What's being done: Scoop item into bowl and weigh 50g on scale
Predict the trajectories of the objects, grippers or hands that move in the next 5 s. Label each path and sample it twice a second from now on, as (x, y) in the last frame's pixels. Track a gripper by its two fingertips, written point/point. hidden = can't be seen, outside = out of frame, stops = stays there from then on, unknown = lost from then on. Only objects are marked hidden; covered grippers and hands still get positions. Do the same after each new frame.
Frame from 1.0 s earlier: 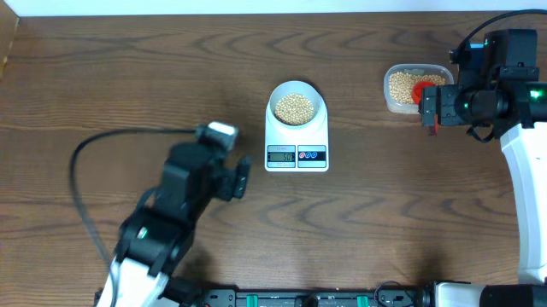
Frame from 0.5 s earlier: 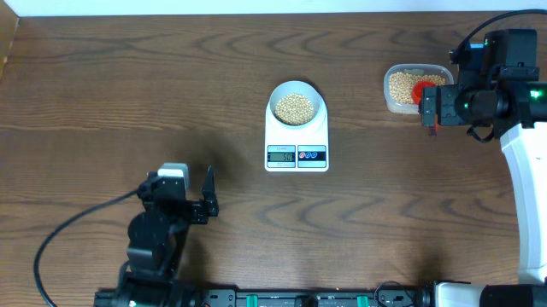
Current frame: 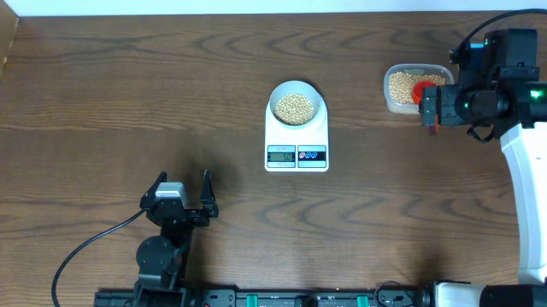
robot's right gripper: (421, 105)/(470, 103) (421, 105)/(470, 103) (421, 105)/(470, 103) (421, 105)/(470, 103) (421, 105)/(470, 103) (421, 105)/(470, 103) (421, 105)/(470, 103) (421, 105)/(470, 103) (421, 105)/(470, 103) (429, 99)/(482, 97) (444, 88)/(505, 84)

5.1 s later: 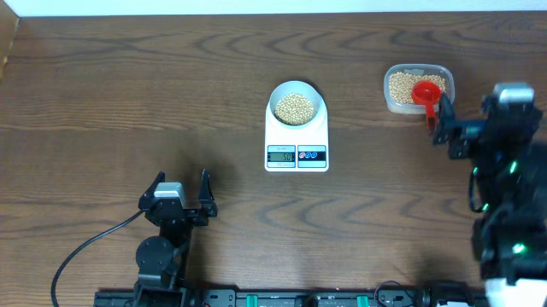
robot's right gripper: (441, 96)/(502, 92) (410, 158)/(464, 149) (410, 173)/(461, 165) (411, 174)/(462, 167) (416, 172)/(467, 170) stops

